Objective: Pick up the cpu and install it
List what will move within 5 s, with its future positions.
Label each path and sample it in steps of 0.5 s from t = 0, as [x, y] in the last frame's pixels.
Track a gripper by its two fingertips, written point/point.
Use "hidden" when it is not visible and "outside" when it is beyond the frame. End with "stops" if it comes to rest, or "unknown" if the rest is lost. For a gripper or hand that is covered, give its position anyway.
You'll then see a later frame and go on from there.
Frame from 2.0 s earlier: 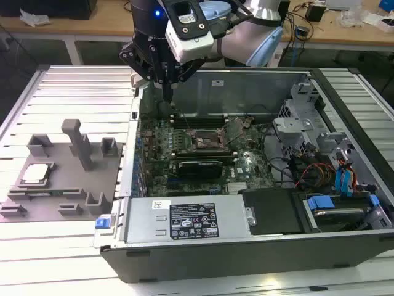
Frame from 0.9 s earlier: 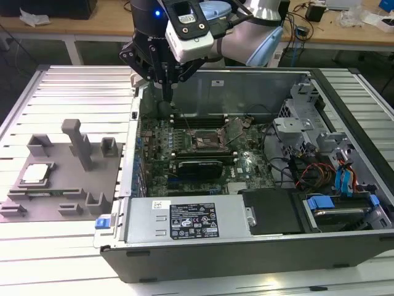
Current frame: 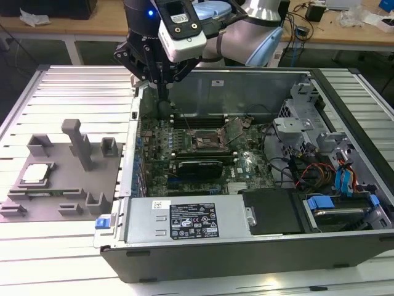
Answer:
gripper: [162, 100]/[162, 100] [157, 99]/[156, 99] [153, 99]/[153, 99] [146, 99]/[145, 99] [137, 98]/[137, 98] [131, 98]/[130, 98] [123, 98]/[123, 98] [117, 98]/[117, 98] [110, 98]/[109, 98] [102, 98]/[101, 98] [90, 98]/[90, 98]

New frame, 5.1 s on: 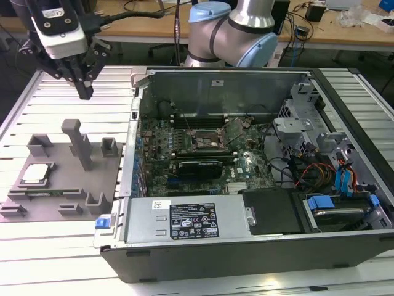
gripper: [87, 98]/[86, 98] [77, 99]/[77, 99] [67, 101]/[66, 101] [58, 104]/[57, 104] [48, 105]/[47, 105] [40, 106]/[40, 106] [35, 108]/[34, 108] [31, 113]/[30, 113] [29, 118]/[28, 118] [27, 123]/[27, 123] [27, 127]/[26, 127]

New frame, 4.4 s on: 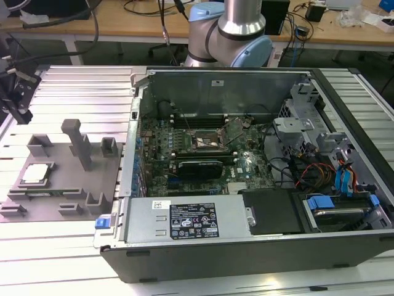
gripper: [27, 122]/[27, 122] [27, 126]/[27, 126] [26, 128]/[26, 128] [26, 128]/[26, 128] [26, 128]/[26, 128] [27, 130]/[26, 130] [27, 133]/[27, 133] [29, 138]/[28, 138] [30, 141]/[29, 141] [30, 145]/[30, 145] [30, 150]/[30, 150]

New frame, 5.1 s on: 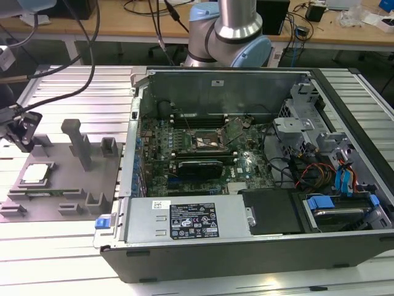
gripper: [30, 151]/[30, 151] [30, 154]/[30, 154] [29, 157]/[29, 157] [29, 160]/[29, 160] [30, 164]/[30, 164] [32, 166]/[31, 166] [32, 169]/[32, 169] [33, 172]/[33, 172] [34, 173]/[33, 173] [36, 173]/[32, 173] [41, 173]/[26, 172]

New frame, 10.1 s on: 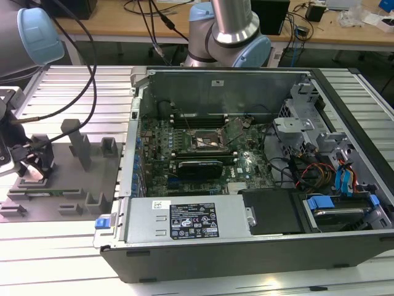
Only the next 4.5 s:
square silver CPU: [34, 172] [33, 171] [32, 170] [32, 170] [31, 170] [27, 165] [23, 160] [18, 155] [14, 151] [10, 146]
gripper: [48, 175]/[27, 175] [47, 174]/[27, 174] [46, 174]/[26, 173] [46, 173]/[26, 173] [46, 173]/[25, 172] [42, 168]/[21, 167] [39, 163]/[17, 163] [35, 158]/[13, 158] [32, 153]/[9, 153] [28, 148]/[5, 148]

